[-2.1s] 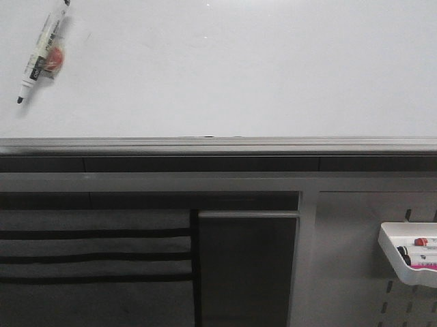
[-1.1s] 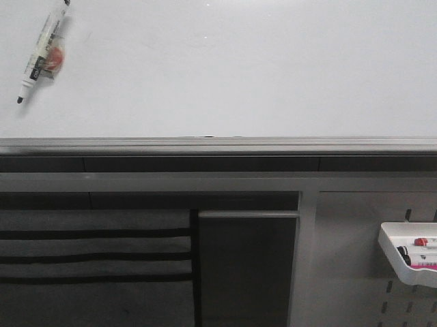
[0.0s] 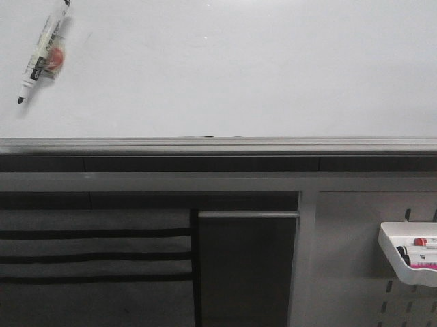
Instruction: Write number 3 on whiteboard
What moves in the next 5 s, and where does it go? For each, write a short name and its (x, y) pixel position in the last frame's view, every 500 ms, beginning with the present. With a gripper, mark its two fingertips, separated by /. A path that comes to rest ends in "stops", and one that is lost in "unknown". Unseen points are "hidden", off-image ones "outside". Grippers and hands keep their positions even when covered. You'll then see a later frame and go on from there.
black-tipped marker with taped red magnet: (45, 49) (45, 49) (45, 49) (45, 49) (45, 49) (45, 49) (45, 49) (45, 49) (45, 49) (48, 51) (60, 33)
left gripper: outside outside outside outside outside outside outside (50, 81)/(30, 35) (55, 83)/(37, 48) (46, 82)/(29, 54) (37, 81)/(23, 41)

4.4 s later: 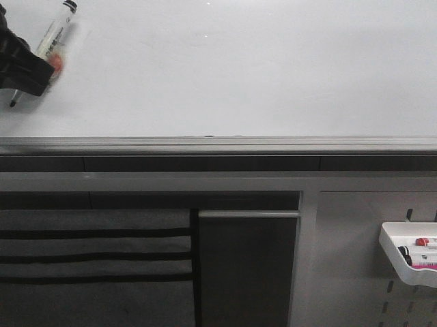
black-tipped marker with taped red magnet: (47, 53) (59, 35) (69, 26) (75, 28) (77, 27) (79, 26) (79, 27) (186, 14) (281, 3) (293, 3) (278, 10)
left gripper: (47, 82)/(30, 56) (38, 81)/(24, 42) (34, 84)/(23, 35) (38, 91)/(29, 37) (40, 88)/(32, 35) (41, 89)/(35, 30) (31, 98)/(38, 10) outside outside outside outside
right gripper: outside outside outside (124, 10)/(153, 18) (119, 1)/(143, 6) outside outside outside outside outside outside

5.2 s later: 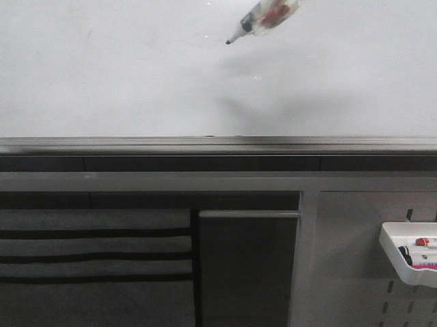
black-tipped marker with taped red magnet: (270, 14) (284, 31) (254, 57) (214, 35) (208, 17) (174, 18) (173, 17) (171, 16) (170, 15) (92, 10) (59, 21)
left gripper: outside outside outside outside outside outside outside outside (150, 71)/(135, 30) (89, 48)/(74, 19) (61, 60)/(47, 36)
right gripper: outside (294, 15)/(311, 19) (261, 44)/(278, 49) (233, 18)/(251, 25) outside outside outside outside outside outside outside

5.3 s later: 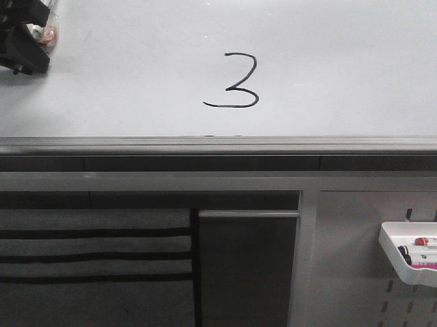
left gripper: (45, 67)/(31, 46) (61, 65)/(22, 71) outside outside outside outside outside outside outside outside outside

